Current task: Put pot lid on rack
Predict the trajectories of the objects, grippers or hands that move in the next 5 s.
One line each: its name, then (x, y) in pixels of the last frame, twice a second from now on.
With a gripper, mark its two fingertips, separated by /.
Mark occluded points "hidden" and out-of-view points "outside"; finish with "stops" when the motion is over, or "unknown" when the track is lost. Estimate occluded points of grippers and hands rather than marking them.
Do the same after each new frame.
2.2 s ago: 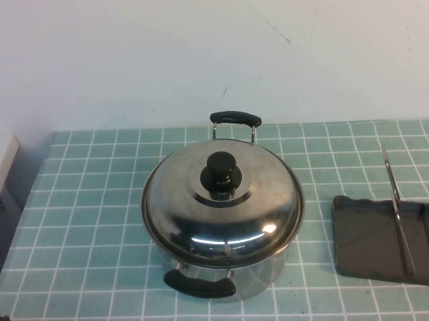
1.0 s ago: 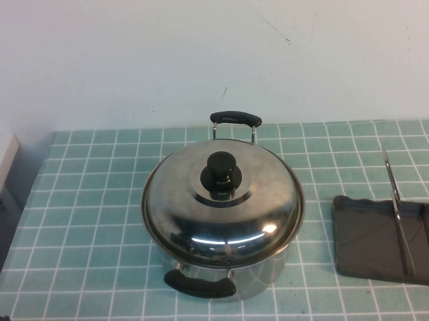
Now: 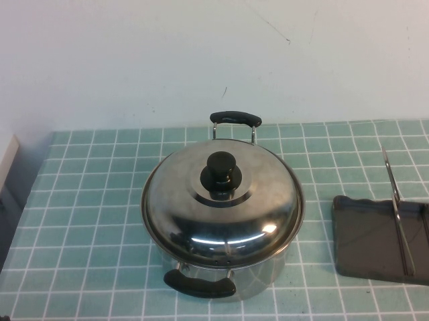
left gripper: (2, 317)/(8, 318) (2, 317)/(8, 318) (14, 315)/(22, 318) (25, 312)/(36, 319) (31, 308)/(44, 317) (14, 296)/(27, 305) outside outside (208, 133)/(253, 159) (211, 143)/(253, 162) (211, 145)/(244, 158)

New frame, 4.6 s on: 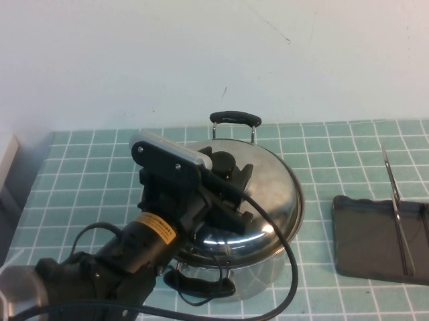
steel pot lid with black knob: (223, 200) (225, 192) (260, 174) (294, 167) (327, 177) (359, 188) (379, 180) (399, 172) (420, 164) (419, 175) (418, 185)
left gripper: (210, 148)/(251, 166) (211, 144)/(243, 156) (231, 111)/(259, 128) (259, 94)/(284, 114) (301, 103)/(325, 124) (343, 112)/(366, 134) (296, 125)/(312, 142) (250, 137)/(258, 151) (204, 150)/(204, 160) (134, 148)/(138, 156) (65, 146)/(72, 153)

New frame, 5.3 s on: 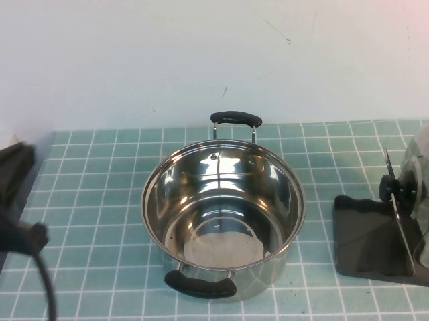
left gripper: (23, 144)/(32, 151) outside outside (25, 277)/(38, 284) (31, 280)/(43, 287) (37, 283)/(48, 289) (40, 284)/(52, 291) (40, 284)/(52, 291) outside outside outside

